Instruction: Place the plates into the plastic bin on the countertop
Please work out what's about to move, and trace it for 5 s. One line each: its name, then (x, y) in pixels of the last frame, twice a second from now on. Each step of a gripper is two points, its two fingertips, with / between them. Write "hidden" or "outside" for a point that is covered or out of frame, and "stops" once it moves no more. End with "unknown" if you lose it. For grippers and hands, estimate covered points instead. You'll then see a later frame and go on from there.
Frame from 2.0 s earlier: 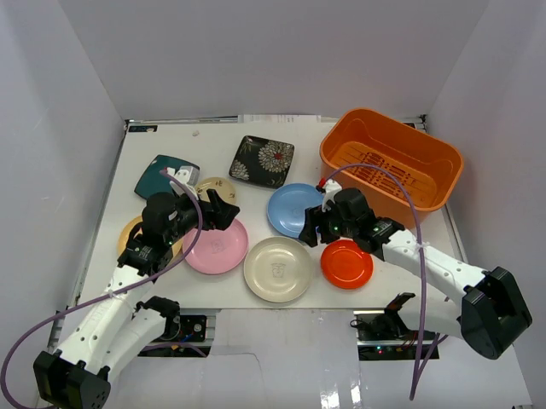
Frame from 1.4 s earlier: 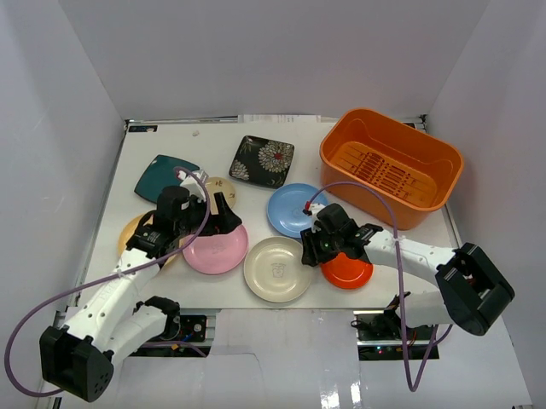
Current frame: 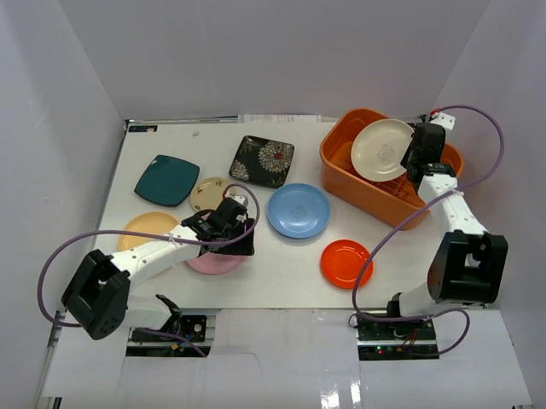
large cream plate: (383, 150) (380, 166) (379, 172) (379, 172) (379, 172) (379, 172) (379, 172) hidden hidden hidden hidden
blue round plate: (299, 210) (299, 210) (299, 210) (299, 210) (298, 212) (315, 192) (383, 140) (381, 174) stops
pink round plate: (215, 245) (209, 251) (233, 211) (258, 154) (241, 142) (243, 138) (274, 141) (320, 141) (353, 144) (355, 150) (353, 145)
yellow round plate: (150, 240) (141, 240) stops
robot's left gripper: (232, 250)/(252, 251) (240, 254)/(240, 254) (265, 214)/(265, 214) (289, 157)/(289, 157) (270, 144)/(270, 144) (261, 141)/(261, 141) (301, 145)/(301, 145) (356, 141)/(356, 141) (371, 164)/(371, 164) (368, 176)/(368, 176) (368, 174)/(368, 174)
robot's right gripper: (414, 158)/(415, 158) (393, 165)/(412, 172) (354, 170)/(365, 171) (293, 219)/(305, 212) (276, 239)/(283, 232) (273, 214)/(273, 214) (353, 143)/(353, 143) (354, 151)/(373, 153) (389, 128)/(410, 138) (378, 131)/(396, 137) (369, 142)/(373, 144)

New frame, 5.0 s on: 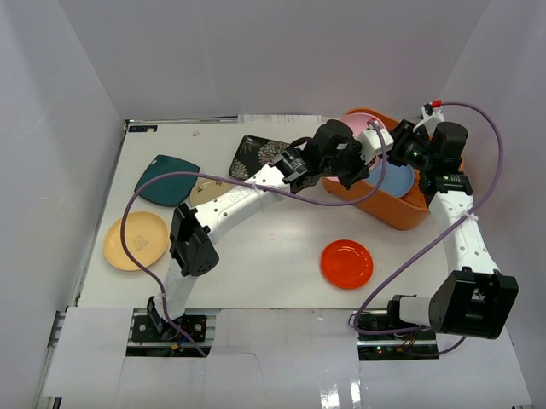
pink round plate: (352, 147) (364, 119) (375, 148) (372, 164) (369, 163) (380, 170) stops
yellow round plate: (136, 240) (136, 240) (136, 240) (136, 240) (137, 241) (141, 243) (196, 227) (241, 220) (265, 199) (294, 153) (389, 141)
robot's left gripper: (369, 174)/(369, 174) (302, 157)/(328, 175) (184, 210)/(210, 199) (146, 248)/(162, 226) (159, 238)/(175, 227) (166, 226)/(168, 225) (225, 221)/(226, 221) (268, 228)/(269, 229) (271, 228)/(276, 234) (235, 190)/(265, 198) (182, 182)/(204, 168)
robot's right gripper: (368, 142)/(375, 144) (386, 120)/(389, 121) (396, 150)/(399, 152) (385, 164)/(401, 175) (379, 154)/(397, 162) (370, 154)/(392, 161) (285, 177)/(303, 172) (264, 190)/(280, 189) (268, 200)/(269, 200) (319, 144)/(321, 145) (412, 150)/(414, 151)

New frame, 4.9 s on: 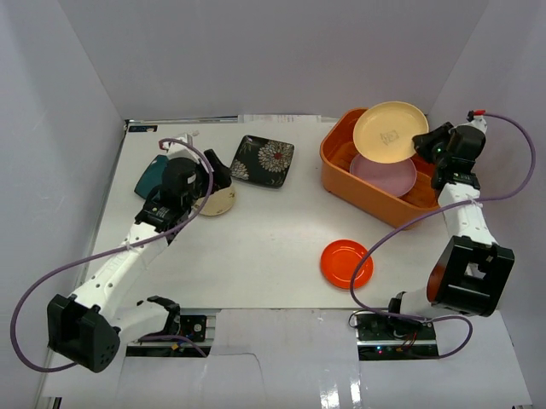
yellow round plate: (391, 132) (384, 162) (383, 172) stops
teal square plate: (167, 180) (167, 180) (167, 180) (168, 179) (161, 176) (164, 168) (205, 162) (250, 165) (329, 161) (381, 161) (378, 168)
robot's left gripper: (201, 178)/(227, 169) (151, 211)/(164, 189) (166, 212)/(171, 191) (174, 206)/(174, 197) (168, 201)/(168, 201) (153, 189)/(153, 189) (194, 187)/(194, 187) (217, 194)/(218, 190) (227, 191)/(235, 186) (234, 196)/(245, 192) (228, 172)/(243, 162)
robot's right gripper: (414, 137)/(416, 139) (399, 156)/(416, 170) (360, 141)/(379, 146) (301, 175)/(317, 174) (279, 193)/(295, 190) (241, 184)/(258, 181) (236, 161)/(254, 158) (264, 159)/(265, 159) (377, 133)/(378, 133) (398, 165)/(399, 166) (390, 162)/(410, 176)

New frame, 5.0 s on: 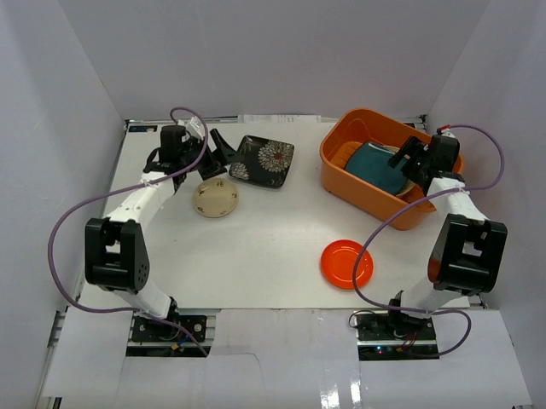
black floral square plate: (262, 161) (262, 161) (265, 162) (261, 169) (258, 175) (255, 180) (258, 180) (289, 176) (391, 145) (388, 161) (385, 170)
robot's left gripper: (226, 169)/(243, 158) (223, 145)/(242, 139) (242, 160)/(244, 159) (242, 166)/(242, 166) (222, 154)/(222, 154) (227, 185)/(227, 185) (227, 181)/(227, 181) (221, 184)/(231, 179) (218, 196)/(237, 194) (205, 193)/(226, 188) (192, 207)/(212, 193)
robot's right gripper: (390, 160)/(411, 174) (400, 139)/(413, 144) (346, 144)/(357, 146) (317, 155)/(332, 155) (280, 168)/(300, 166) (282, 166)/(284, 166) (272, 162)/(276, 162) (304, 153)/(305, 153) (416, 143)/(417, 145) (411, 162)/(414, 166) (408, 153)/(427, 172)

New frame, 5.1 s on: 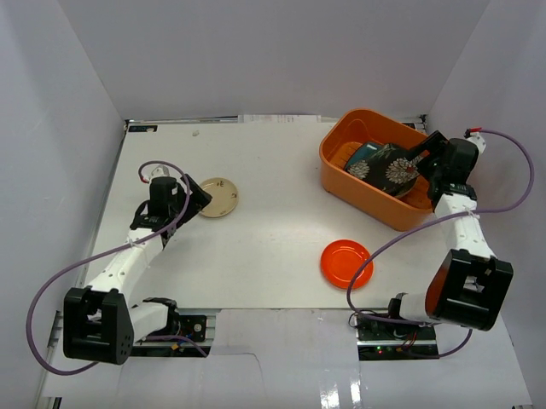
small beige patterned plate: (215, 198) (215, 198) (215, 198) (215, 193) (229, 177) (235, 156) (291, 150) (342, 143) (383, 158) (380, 172) (381, 172)
red-orange round plate: (346, 264) (346, 264) (346, 264) (346, 264) (326, 259) (330, 164) (383, 167) (388, 171) (385, 173) stops
robot's left gripper: (189, 212)/(209, 196) (186, 221)/(200, 203) (194, 210)/(197, 203) (199, 203)/(199, 203) (210, 186)/(210, 186) (212, 165)/(212, 165) (259, 154)/(259, 154) (318, 139)/(318, 139) (364, 153)/(364, 153) (356, 154)/(377, 151) (318, 126)/(345, 132)
robot's right gripper: (411, 150)/(430, 168) (403, 153)/(417, 164) (367, 221)/(383, 233) (359, 248)/(372, 261) (346, 261)/(346, 261) (361, 160)/(362, 160) (417, 170)/(417, 170) (425, 136)/(432, 143) (424, 122)/(424, 122) (412, 130)/(422, 136) (384, 150)/(405, 160)

